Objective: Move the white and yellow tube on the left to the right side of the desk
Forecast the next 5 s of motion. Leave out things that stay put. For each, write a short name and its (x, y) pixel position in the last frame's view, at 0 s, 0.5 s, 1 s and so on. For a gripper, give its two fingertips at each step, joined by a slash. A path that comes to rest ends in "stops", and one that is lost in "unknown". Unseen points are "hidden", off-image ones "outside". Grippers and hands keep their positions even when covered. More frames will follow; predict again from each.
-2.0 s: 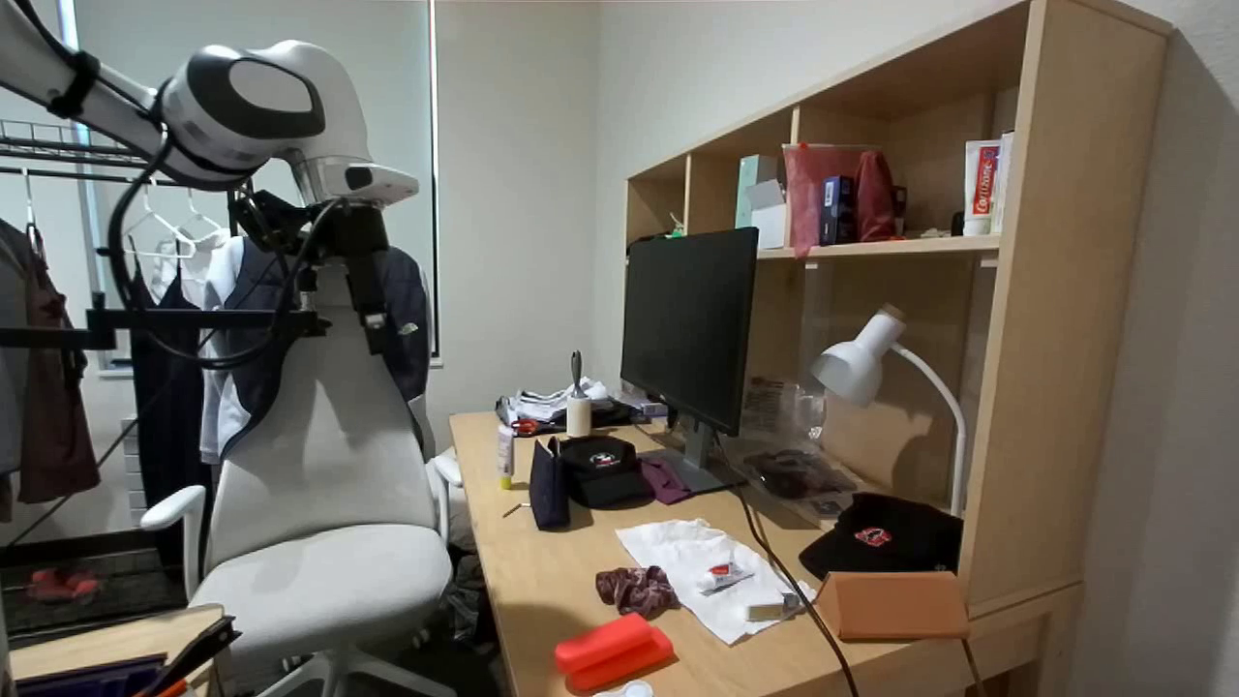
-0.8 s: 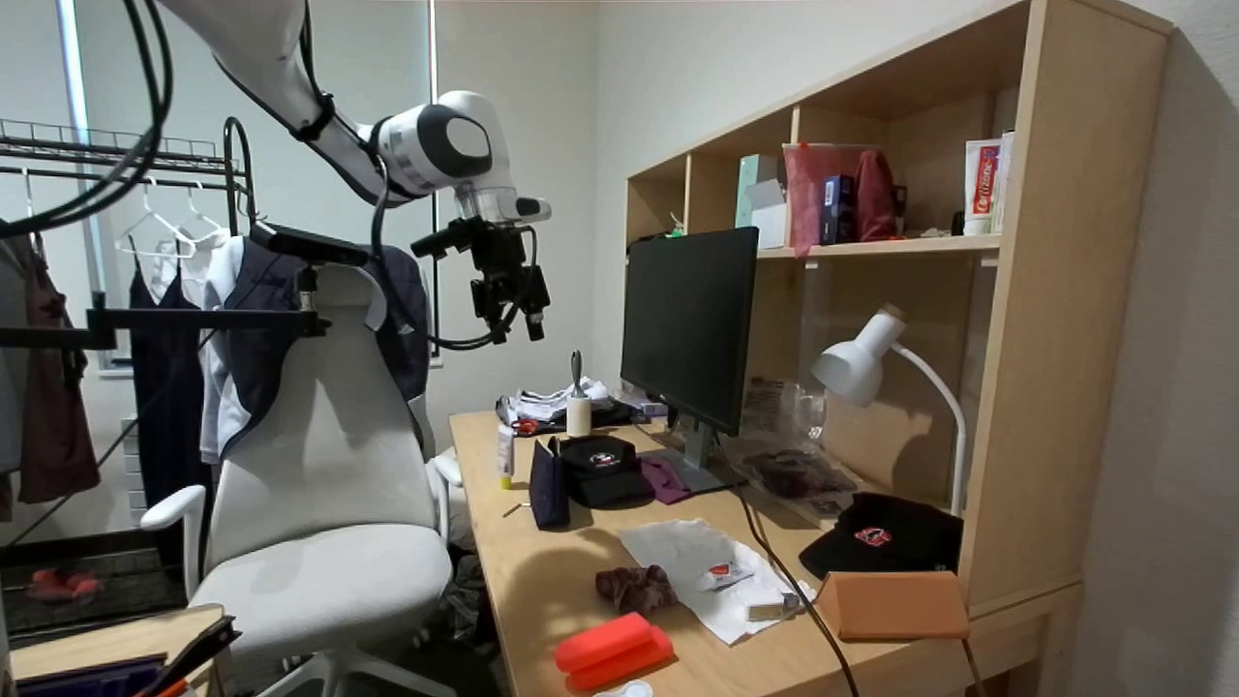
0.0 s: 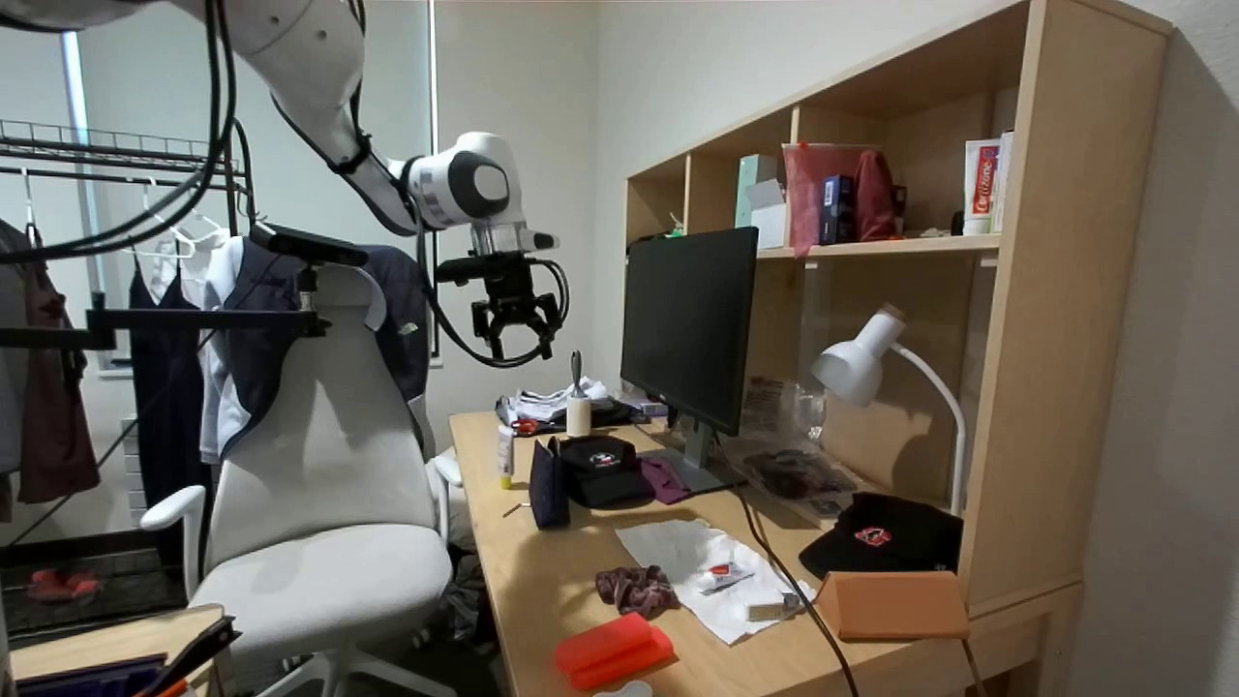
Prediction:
gripper: (546, 358)/(503, 361) (539, 376)/(493, 379) (538, 376)/(492, 379) (526, 392)/(480, 396) (524, 406)/(483, 411) (525, 408)/(487, 413) (519, 417)/(480, 419) (514, 429)/(476, 430) (507, 431)/(487, 432) (501, 429)/(499, 429) (509, 424)/(506, 425)

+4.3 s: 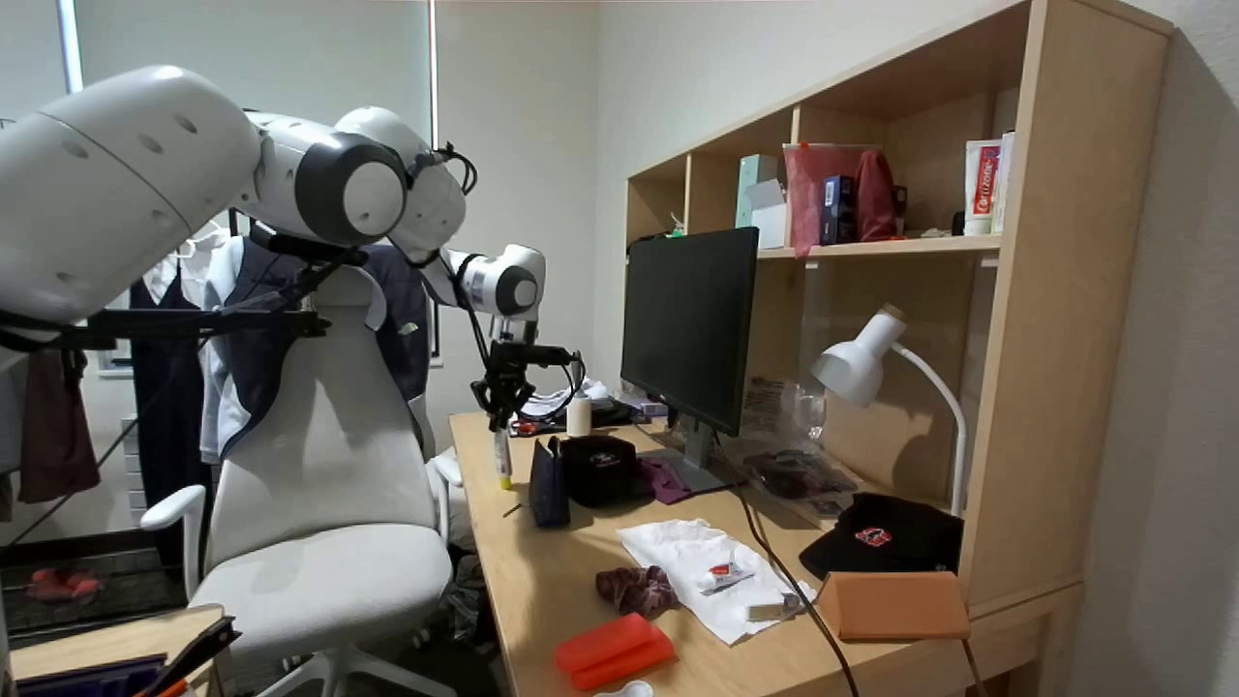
white and yellow tube: (501, 457) (503, 457) (505, 457) (505, 457) (505, 457) (505, 457) (505, 457) (505, 455) (519, 436) (526, 415) (518, 411)
gripper: (502, 430)/(494, 430) (507, 426)/(503, 426) (513, 424)/(504, 425) (524, 422)/(494, 423) (529, 422)/(488, 422) (526, 429)/(488, 429) (516, 434)/(498, 434) (510, 433)/(507, 433) (522, 414)/(518, 414) (531, 387)/(527, 387) (527, 383)/(523, 382)

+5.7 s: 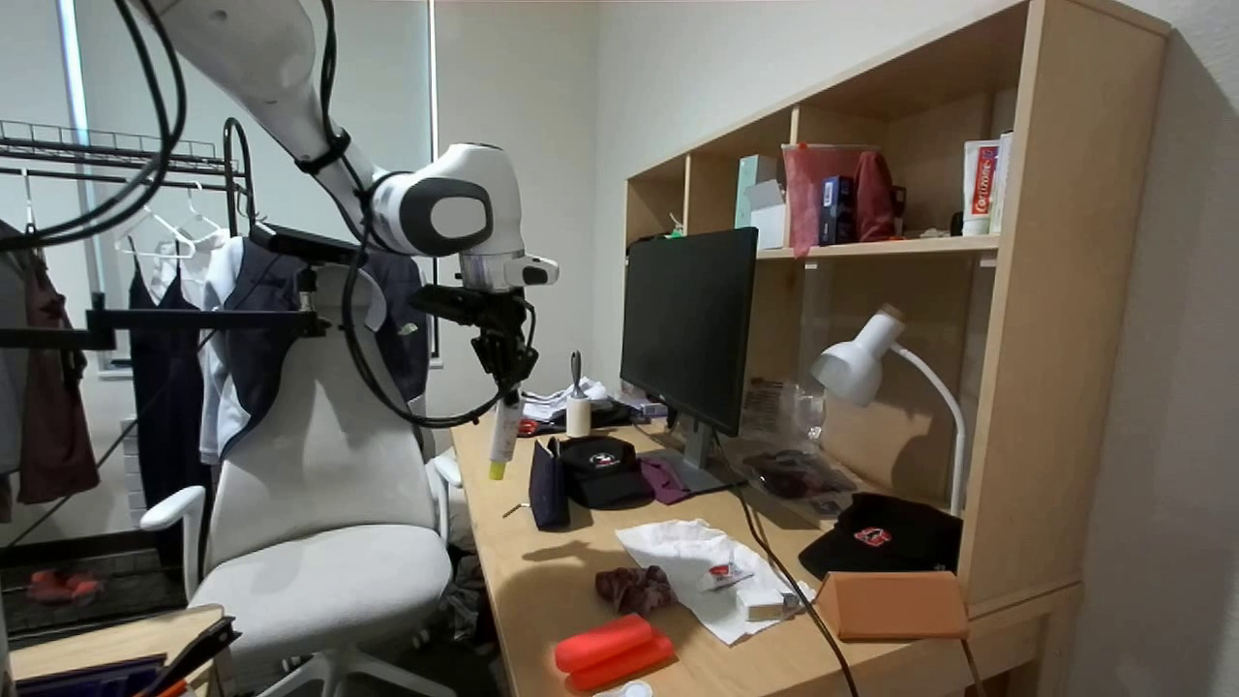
white and yellow tube: (503, 436) (515, 436) (543, 462) (577, 494) (610, 527) stops
gripper: (513, 403)/(510, 402) (516, 403)/(513, 401) (581, 401)/(578, 400) (619, 393)/(611, 389) (618, 364)/(601, 354) (570, 364)/(561, 354) (551, 380)/(544, 369) (563, 424)/(559, 405) (576, 456)/(568, 436) (573, 460)/(564, 440) (565, 508)/(554, 483)

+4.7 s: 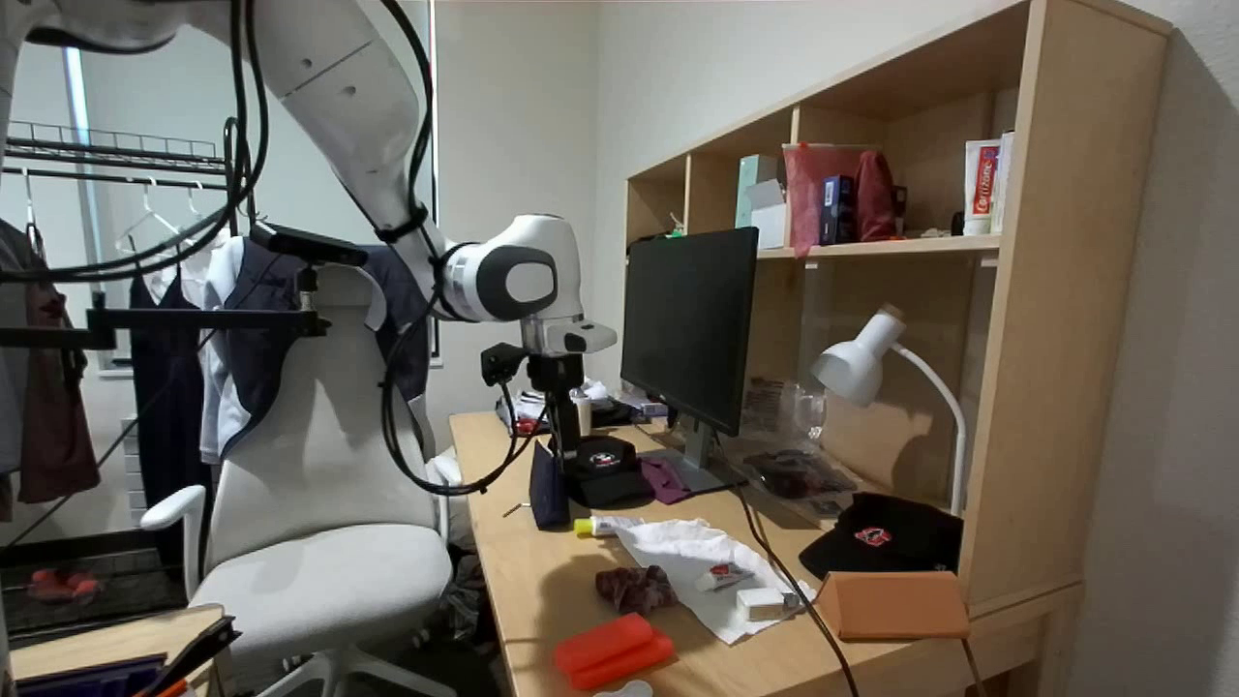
gripper: (570, 472)/(561, 450) (565, 520)/(553, 495) (572, 535)/(557, 511) (577, 553)/(563, 533) (581, 550)/(566, 531) (592, 542)/(570, 519) (596, 544)/(580, 527) (594, 537)/(588, 531) (597, 540)/(592, 533) (602, 546)/(598, 538) (589, 524)/(584, 516)

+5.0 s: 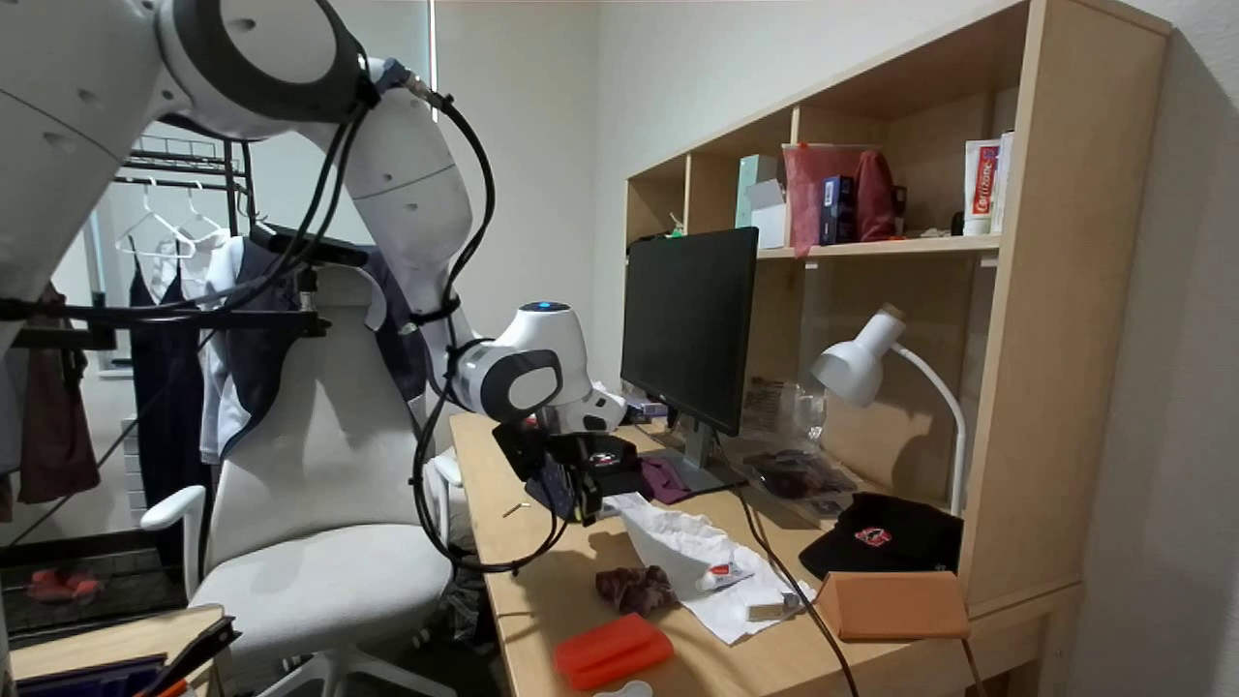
white and yellow tube: (606, 509) (619, 495) (660, 488) (683, 496) (676, 514) (667, 528) (666, 536) stops
gripper: (589, 524)/(584, 516) (599, 511)/(593, 503) (636, 504)/(630, 496) (661, 509)/(658, 500) (652, 523)/(651, 515) (643, 531)/(641, 524) (640, 540)/(638, 533) (638, 543)/(633, 523) (608, 526)/(598, 501) (529, 520)/(519, 495) (481, 487)/(468, 466)

